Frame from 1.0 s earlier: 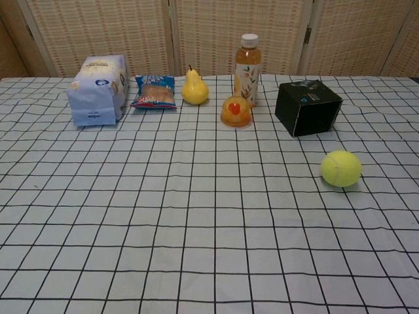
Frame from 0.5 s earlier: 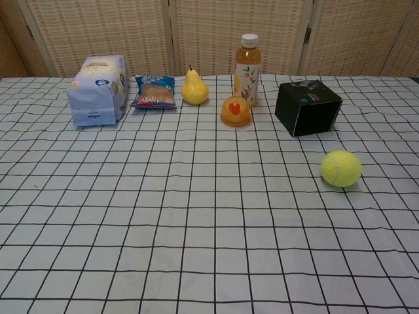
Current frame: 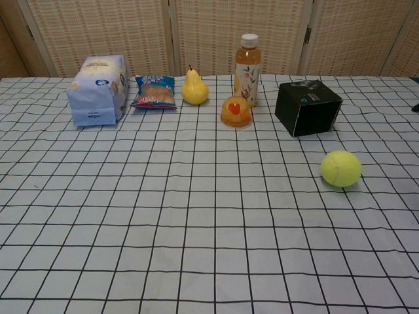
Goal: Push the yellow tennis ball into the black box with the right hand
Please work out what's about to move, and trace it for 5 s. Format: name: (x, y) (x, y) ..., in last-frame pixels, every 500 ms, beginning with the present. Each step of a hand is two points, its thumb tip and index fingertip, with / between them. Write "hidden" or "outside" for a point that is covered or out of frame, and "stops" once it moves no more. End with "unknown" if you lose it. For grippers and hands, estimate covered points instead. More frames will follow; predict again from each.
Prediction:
yellow tennis ball: (341, 169) (341, 169) (341, 169) (341, 169) (339, 166) (336, 159) (334, 153) (334, 145) (333, 138) (329, 134) (326, 132)
five-fingered robot hand: (412, 109)/(418, 93) (418, 179)/(418, 172) (400, 197)/(402, 189) (378, 203)/(381, 195) (362, 199)/(366, 192) (352, 188)/(357, 181) (349, 179)/(354, 173) (351, 174)/(356, 168) (353, 170)/(357, 164) (353, 162)/(357, 156) (352, 156)/(356, 151)

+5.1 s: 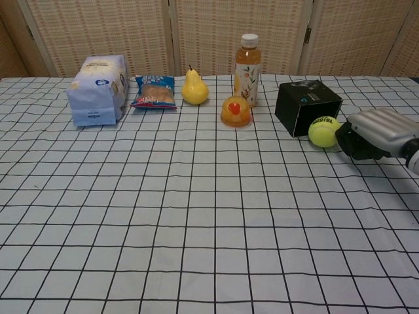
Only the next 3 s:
yellow tennis ball: (325, 132) (324, 131) (318, 125) (310, 116) (299, 109) stops
five-fingered robot hand: (352, 155)/(356, 150) (344, 150)/(348, 143) (333, 154)/(332, 137) (330, 157)/(321, 124) (330, 156)/(312, 102) (348, 150)/(334, 90) outside

